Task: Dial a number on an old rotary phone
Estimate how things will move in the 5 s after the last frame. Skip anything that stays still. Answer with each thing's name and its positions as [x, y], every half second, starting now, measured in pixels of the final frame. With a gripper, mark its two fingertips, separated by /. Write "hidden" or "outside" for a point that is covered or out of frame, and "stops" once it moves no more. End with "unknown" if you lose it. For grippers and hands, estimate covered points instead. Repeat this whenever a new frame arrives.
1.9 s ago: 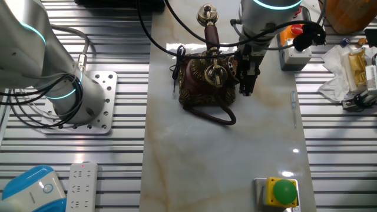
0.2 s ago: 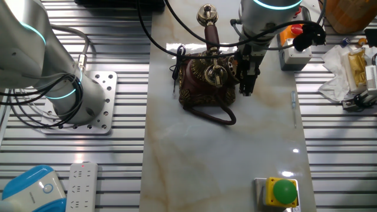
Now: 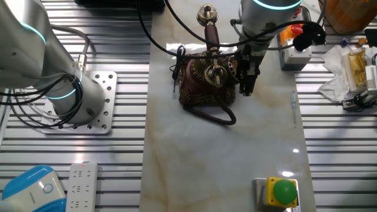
gripper: [241, 61]/[243, 92] [241, 60]/[244, 91] [241, 71]/[242, 85] [241, 77]/[241, 80] [242, 78]/[242, 78] [248, 81]/[248, 81] [256, 85]/[256, 85] [263, 91]/[263, 91] [270, 94]/[270, 94] [277, 95]/[277, 95] [284, 96]/[284, 96]

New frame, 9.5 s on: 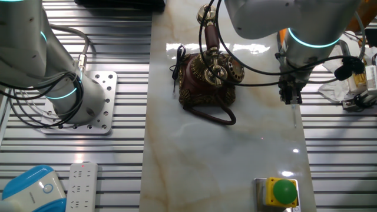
gripper: [284, 99]/[284, 99] [284, 99]/[284, 99] [286, 99]/[286, 99] [297, 100]/[297, 100] [303, 101]/[303, 101] [302, 103]/[302, 103] stops

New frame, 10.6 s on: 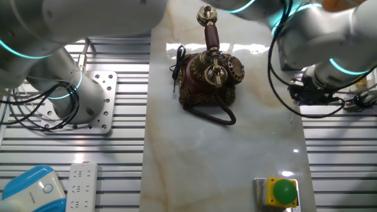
small blue-handled screwdriver: [296, 105] [301, 103] [306, 105] [310, 108] [308, 107] [304, 101] [300, 90] [295, 78] [286, 73] [282, 71] [282, 71]
gripper: [298, 101]/[300, 102] [300, 101]/[302, 102] [306, 104]/[307, 106] [311, 108]/[312, 110] [310, 106]/[311, 108] [309, 99]/[309, 101] [306, 89]/[307, 91] [300, 76]/[300, 78] [292, 70]/[292, 72] [287, 69]/[287, 71] [286, 69]/[286, 71]

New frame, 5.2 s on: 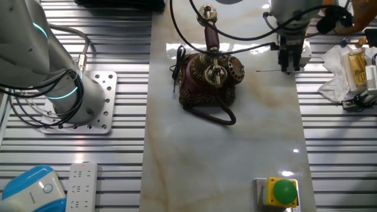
small blue-handled screwdriver: [282, 71] [281, 70] [281, 70] [281, 70] [280, 70] [275, 69] [269, 69] [262, 68] [255, 67] stops
gripper: [287, 69]/[287, 71] [286, 69]/[286, 72] [286, 70]/[286, 72] [286, 69]/[287, 71] [286, 69]/[286, 71] [282, 67]/[282, 69] [278, 67]/[277, 69] [269, 66]/[269, 68] [258, 66]/[257, 68] [257, 65]/[257, 67] [260, 65]/[260, 67]

